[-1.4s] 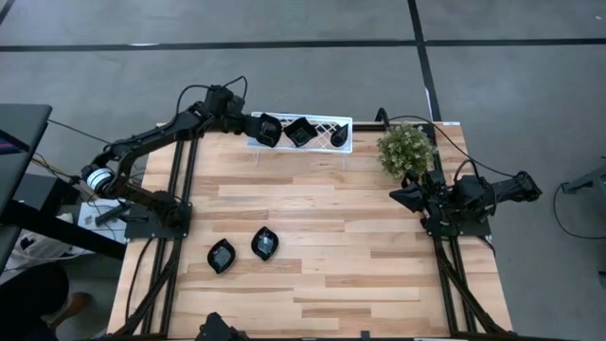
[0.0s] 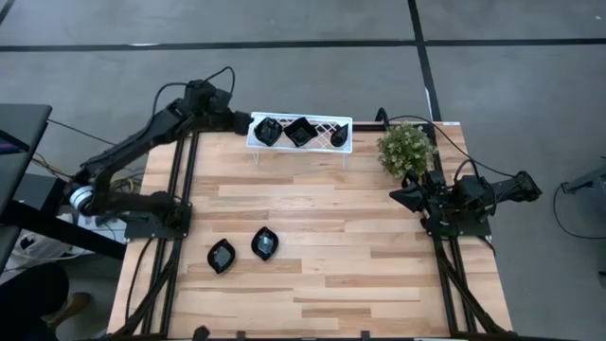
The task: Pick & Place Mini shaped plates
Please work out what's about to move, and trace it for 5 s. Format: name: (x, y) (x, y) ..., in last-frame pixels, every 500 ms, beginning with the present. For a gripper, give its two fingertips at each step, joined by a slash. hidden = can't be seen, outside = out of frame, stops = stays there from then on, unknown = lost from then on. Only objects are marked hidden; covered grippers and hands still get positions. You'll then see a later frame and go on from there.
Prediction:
left gripper: (254, 119)/(246, 132) (254, 148)/(248, 162) (254, 176)/(249, 193) (255, 201)/(250, 219) (259, 215)/(254, 231) (266, 226)/(259, 239) (267, 229)/(259, 240) (266, 232)/(259, 240) (265, 235)/(259, 240) stops

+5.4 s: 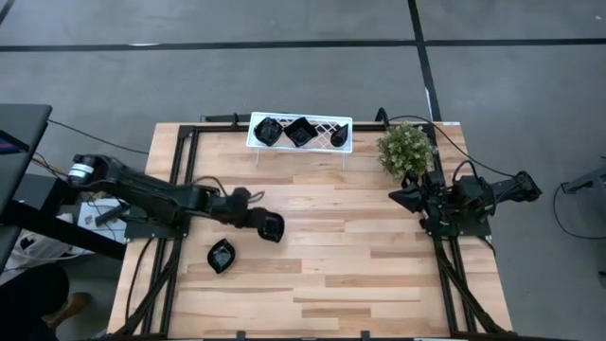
black leaf-shaped mini plate: (271, 226) (271, 194) (264, 154) (264, 136) (266, 122) (267, 127) stops
left gripper: (267, 223)/(262, 225) (264, 192)/(260, 194) (257, 154)/(252, 156) (258, 136)/(254, 138) (261, 121)/(256, 124) (261, 124)/(257, 127) (261, 124)/(257, 127) (262, 123)/(257, 127) (264, 119)/(257, 127) (265, 113)/(257, 127) (254, 131)/(249, 146)

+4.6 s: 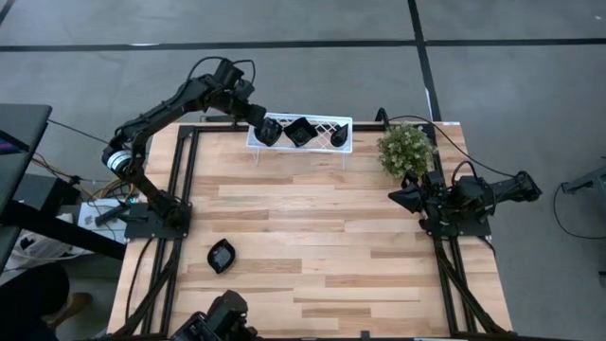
left gripper: (265, 112)/(258, 127) (251, 138)/(246, 153) (236, 165)/(234, 180) (231, 189)/(228, 207) (239, 206)/(233, 225) (247, 218)/(241, 235) (244, 228)/(238, 243) (233, 243)/(221, 253) (227, 252)/(214, 256) (221, 253)/(214, 255) (223, 247)/(218, 250)

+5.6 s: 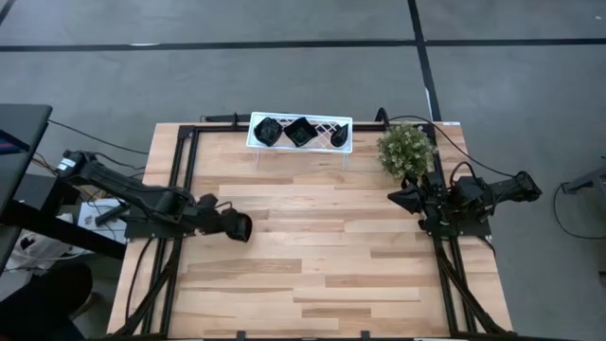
black leaf-shaped mini plate: (239, 226) (256, 193) (268, 157) (273, 129) (273, 120) (272, 114) (271, 109) (265, 116) (265, 120) stops
left gripper: (236, 224)/(231, 227) (251, 192)/(246, 194) (262, 158)/(257, 160) (267, 130)/(262, 132) (267, 120)/(262, 122) (266, 114)/(262, 117) (265, 108)/(261, 111) (259, 113)/(254, 116) (259, 117)/(254, 120) stops

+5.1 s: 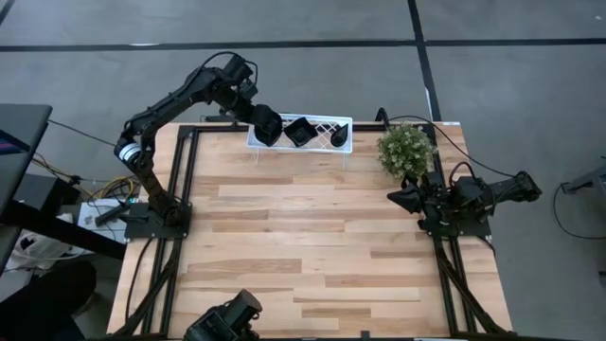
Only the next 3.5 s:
left gripper: (263, 119)/(258, 122) (267, 117)/(258, 127) (266, 116)/(256, 129) (260, 108)/(253, 123) (251, 113)/(240, 125) (247, 127)/(240, 138) (239, 147)/(240, 158) (236, 153)/(236, 166)

